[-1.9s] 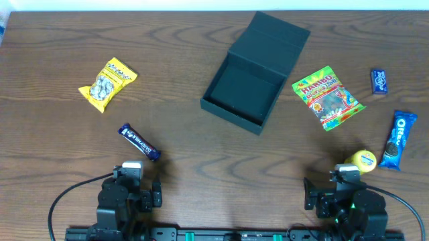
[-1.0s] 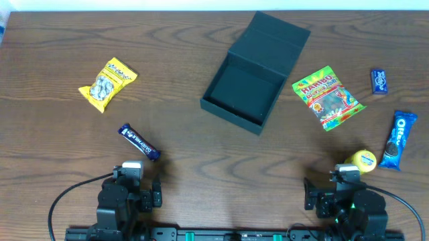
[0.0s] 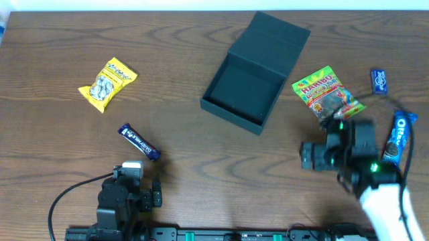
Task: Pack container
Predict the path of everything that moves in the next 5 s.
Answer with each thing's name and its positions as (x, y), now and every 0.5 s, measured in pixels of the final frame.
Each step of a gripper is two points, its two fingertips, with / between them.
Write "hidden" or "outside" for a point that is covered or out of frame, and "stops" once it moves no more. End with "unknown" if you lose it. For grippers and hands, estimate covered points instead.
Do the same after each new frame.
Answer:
green Haribo candy bag: (328, 98) (328, 98) (328, 98) (328, 98) (328, 98) (328, 98) (329, 98) (329, 98) (329, 98) (329, 98) (334, 87)
right gripper: (303, 145)/(353, 143) (320, 125)/(369, 118) (325, 111)/(367, 98) (322, 101)/(356, 84) (319, 100)/(350, 83) (317, 103)/(345, 85) (320, 100)/(340, 88) (324, 98)/(335, 91) (324, 98)/(332, 92) (324, 96)/(330, 92) (329, 84)/(335, 80)

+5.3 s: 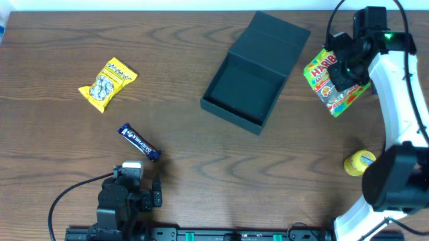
green Haribo candy bag: (337, 80) (290, 75) (247, 72) (227, 75) (238, 85) (246, 90) (250, 93) (251, 95) (253, 97) stops
right gripper: (332, 77)/(338, 74) (292, 76)/(297, 74) (247, 74)/(252, 74) (223, 76)/(229, 77) (231, 83)/(237, 85) (238, 90)/(243, 92) (241, 93)/(247, 94) (241, 94)/(251, 97) (240, 96)/(255, 100) (232, 97)/(266, 107) (233, 105)/(271, 116)

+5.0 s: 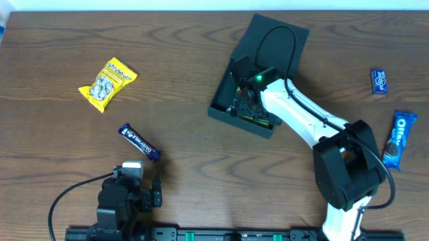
dark green box with hinged lid: (259, 76) (259, 78) (260, 79) (262, 80) (263, 81) (263, 81) (265, 82) (269, 82) stops
green Haribo candy bag: (254, 100) (255, 101) (257, 102) (259, 103) (262, 104) (262, 104) (265, 104) (271, 105) stops
right gripper: (233, 105)/(271, 116) (238, 110)/(276, 120) (246, 112)/(284, 121) (256, 114)/(294, 122) (265, 116)/(304, 123) (274, 118)/(312, 125) (282, 117)/(318, 123) (287, 117)/(322, 121) (290, 115)/(327, 117) (316, 115)/(358, 123) (369, 122)/(408, 141)

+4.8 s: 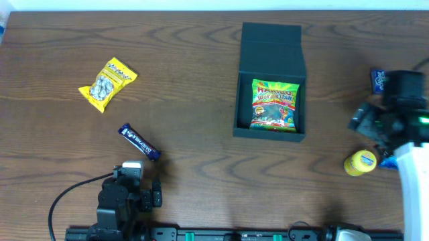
blue Oreo pack: (398, 140) (398, 140) (398, 140) (398, 140) (398, 140) (398, 140) (397, 140) (396, 139) (395, 138) (399, 135) (395, 126)
right gripper: (353, 120)/(394, 139) (384, 124)/(420, 144) (382, 127)/(417, 145) (383, 131)/(415, 147) (384, 135)/(414, 149) (383, 137)/(411, 147) (382, 138)/(408, 146) (386, 138)/(404, 144) (387, 137)/(403, 142) (390, 133)/(406, 139) (386, 123)/(403, 130)

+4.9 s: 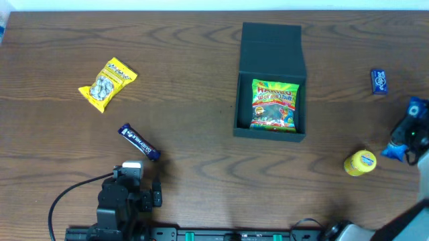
blue Oreo pack: (407, 129) (349, 112) (292, 96) (261, 92) (254, 96) (250, 99) (248, 101) stops
right gripper: (397, 126)/(414, 134) (340, 112)/(358, 117) (284, 98)/(301, 100) (254, 94)/(270, 96) (247, 98)/(262, 100) (244, 100)/(259, 102) (244, 100)/(263, 102) (264, 95)/(287, 99) (312, 119)/(353, 133) (327, 146)/(357, 170) (339, 165)/(361, 198)

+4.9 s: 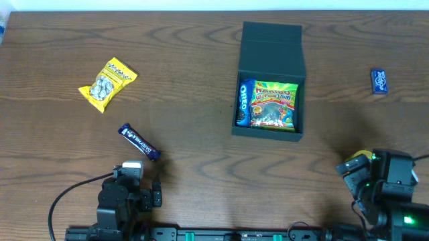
yellow gum bottle: (360, 163) (360, 163) (360, 163) (360, 163) (361, 164) (362, 164) (359, 159) (344, 142) (309, 131) (291, 123) (295, 117)
right gripper: (339, 167)/(361, 199) (343, 157)/(362, 191) (346, 148)/(363, 184) (345, 147)/(362, 182) (348, 151)/(361, 180) (350, 152)/(361, 178) (349, 150)/(361, 173) (341, 133)/(349, 155) (307, 120)/(320, 136) (285, 109)/(306, 116) (288, 104)/(308, 112)

